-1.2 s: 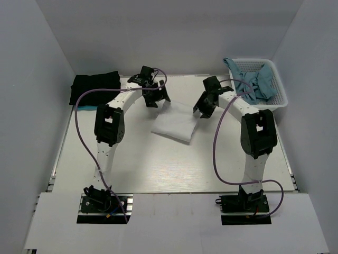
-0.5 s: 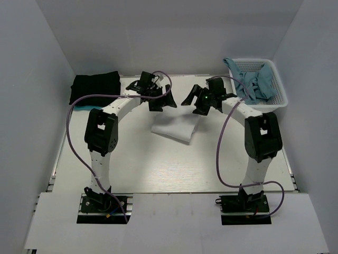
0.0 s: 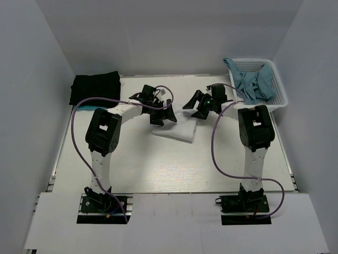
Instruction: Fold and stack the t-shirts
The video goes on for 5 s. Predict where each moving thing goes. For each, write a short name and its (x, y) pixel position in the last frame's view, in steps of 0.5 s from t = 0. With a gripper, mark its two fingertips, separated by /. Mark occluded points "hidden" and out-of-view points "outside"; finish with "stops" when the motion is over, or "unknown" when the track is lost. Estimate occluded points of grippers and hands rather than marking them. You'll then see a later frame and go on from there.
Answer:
folded white t-shirt: (175, 126) (174, 133) (173, 139) (173, 140) (174, 140) (155, 118) (123, 86) (107, 83) (96, 83) (93, 85) (92, 85)
robot's left gripper: (164, 125)/(176, 122) (154, 142)/(169, 141) (145, 140)/(161, 139) (153, 134)/(165, 133) (163, 131)/(163, 131) (153, 103)/(153, 103) (116, 73)/(116, 73) (99, 74)/(99, 74) (82, 73)/(82, 73) (71, 75)/(86, 72) (80, 80)/(96, 76)
robot's right gripper: (183, 109)/(192, 116) (178, 125)/(188, 129) (185, 116)/(196, 115) (193, 122)/(206, 122) (198, 124)/(212, 124) (202, 130)/(217, 131) (202, 127)/(217, 128) (200, 113)/(215, 114) (197, 106)/(212, 107) (197, 101)/(213, 102) (203, 112)/(219, 114)

